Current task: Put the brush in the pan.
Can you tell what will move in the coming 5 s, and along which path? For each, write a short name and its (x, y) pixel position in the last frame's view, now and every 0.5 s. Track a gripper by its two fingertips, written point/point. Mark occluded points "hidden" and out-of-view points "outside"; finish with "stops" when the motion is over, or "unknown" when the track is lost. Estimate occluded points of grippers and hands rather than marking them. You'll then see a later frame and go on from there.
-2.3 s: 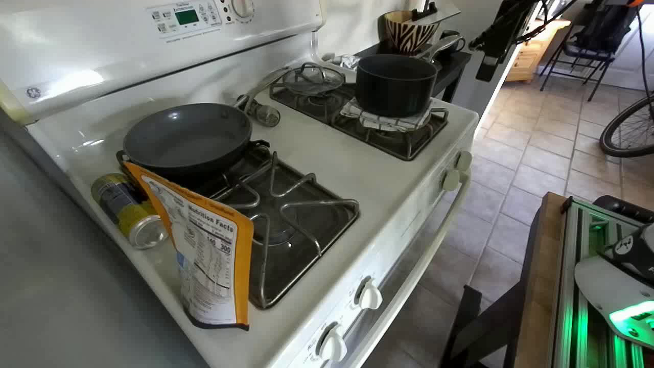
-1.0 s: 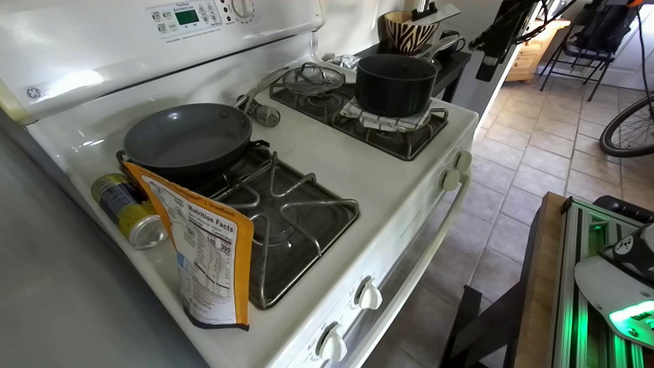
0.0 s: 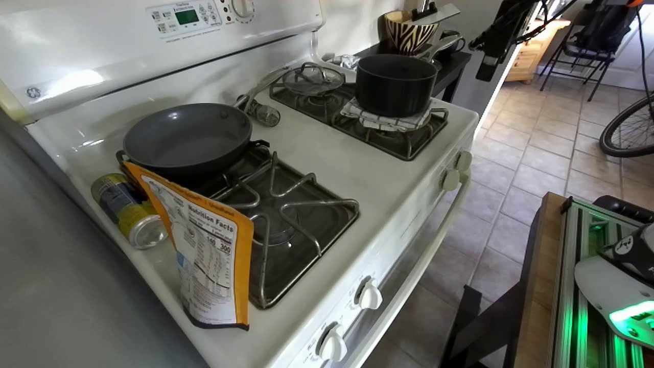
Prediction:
gripper: (495, 62)/(483, 79) (492, 49)/(469, 61) (478, 5)/(439, 5) (469, 9)/(429, 7) (436, 44)/(402, 42) (405, 67)/(391, 67) (399, 82)/(399, 82) (408, 91)/(395, 92) (410, 90)/(398, 90) (402, 86)/(391, 86) (398, 90)/(382, 90)

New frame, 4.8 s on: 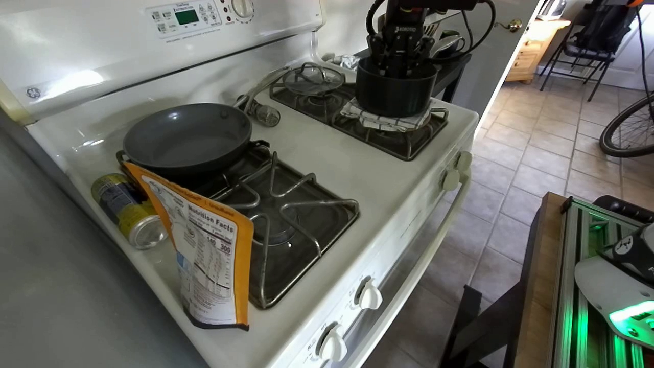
green and white scrub brush: hidden hidden hidden hidden (388, 34) (359, 6) (345, 7) (288, 23) (235, 39) (185, 56) (181, 98)
gripper: (400, 87)/(386, 87) (395, 95)/(378, 96) (390, 102)/(384, 103) (392, 91)/(386, 91) (406, 45)/(400, 45) (379, 8)/(372, 8) (371, 8)/(364, 8) (314, 24)/(308, 26) (224, 54)/(217, 56) (212, 57)/(206, 59) (210, 97)/(204, 100)

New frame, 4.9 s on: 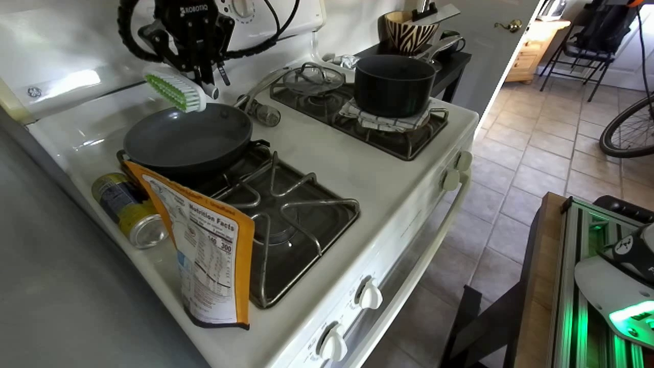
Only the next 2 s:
green and white scrub brush: (180, 90) (186, 120) (195, 128) (196, 136) (194, 140)
gripper: (208, 87)/(201, 90) (214, 114)/(208, 118) (223, 119)/(217, 123) (222, 128)/(217, 131) (225, 120)/(204, 133)

